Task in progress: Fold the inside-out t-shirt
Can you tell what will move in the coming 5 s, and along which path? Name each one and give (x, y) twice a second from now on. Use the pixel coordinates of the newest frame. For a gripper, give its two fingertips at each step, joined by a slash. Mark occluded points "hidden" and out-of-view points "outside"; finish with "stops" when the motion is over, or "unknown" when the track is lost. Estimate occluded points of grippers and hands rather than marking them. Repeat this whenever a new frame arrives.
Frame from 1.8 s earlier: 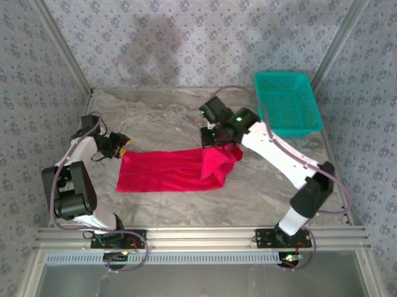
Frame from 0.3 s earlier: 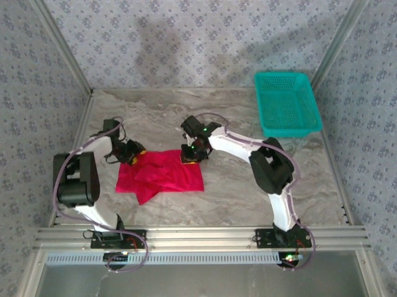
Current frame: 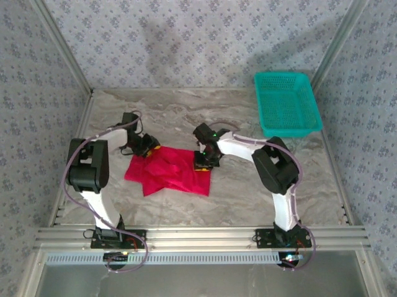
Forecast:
red t-shirt: (169, 171) (182, 171) (182, 171) (183, 171) (183, 170) (184, 170) (188, 169) (192, 168) (194, 167) (192, 163) (191, 166)
robot's left gripper: (153, 153)/(158, 148) (153, 148)/(161, 144) (169, 171)/(174, 170) (160, 188)/(161, 187) (152, 169)/(159, 165) (160, 155)/(160, 155) (151, 146)/(155, 143) (148, 164)/(154, 159) (171, 143)/(175, 139) (161, 139)/(168, 135) (167, 147)/(173, 143)
robot's right gripper: (198, 169)/(202, 170) (209, 158)/(215, 159) (208, 158)/(215, 159) (211, 157)/(217, 157) (207, 155)/(215, 155) (204, 158)/(212, 158) (205, 166)/(214, 166) (202, 152)/(210, 153) (210, 181)/(220, 181) (200, 140)/(210, 140) (199, 158)/(206, 158)

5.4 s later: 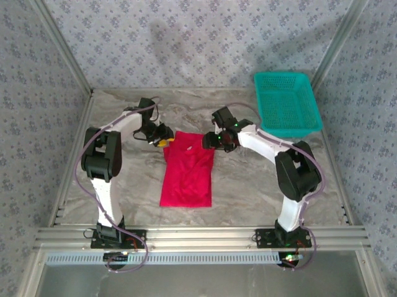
red t-shirt: (188, 170) (188, 170) (190, 160) (192, 154) (192, 154) (192, 152) (192, 153) (192, 153) (193, 147) (189, 109) (189, 101)
robot's left gripper: (167, 144)/(173, 140) (177, 143)/(177, 143) (174, 123)/(174, 123) (172, 117)/(184, 113) (144, 109)/(160, 100) (156, 121)/(167, 115) (165, 134)/(175, 129) (177, 131)/(179, 130) (178, 126)/(179, 126) (175, 99)/(175, 99) (176, 83)/(176, 82)
robot's right gripper: (205, 146)/(217, 147) (208, 147)/(209, 147) (212, 132)/(212, 132) (218, 140)/(233, 142) (209, 138)/(224, 141) (207, 131)/(212, 132) (205, 131)/(206, 131) (205, 131)/(206, 131) (204, 125)/(205, 125) (203, 98)/(204, 98) (206, 82)/(207, 82)

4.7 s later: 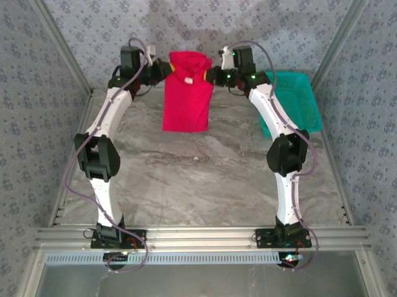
red t-shirt: (187, 92) (191, 108) (194, 123) (196, 133) (195, 133) (194, 127) (191, 118) (187, 108) stops
robot's left gripper: (173, 70)/(173, 70) (178, 132)/(178, 132) (180, 130)/(180, 130) (179, 125)/(179, 125) (163, 120)/(173, 116) (180, 129)/(186, 123) (167, 108)/(173, 102) (146, 106)/(165, 98) (121, 141)/(143, 141) (111, 149)/(133, 147) (113, 145)/(135, 143)
robot's right gripper: (205, 76)/(206, 77) (203, 129)/(203, 129) (209, 136)/(210, 136) (212, 130)/(213, 131) (215, 121)/(223, 125) (204, 129)/(208, 133) (195, 104)/(199, 108) (205, 93)/(223, 100) (261, 140)/(284, 141) (272, 147)/(294, 150) (267, 141)/(289, 143)

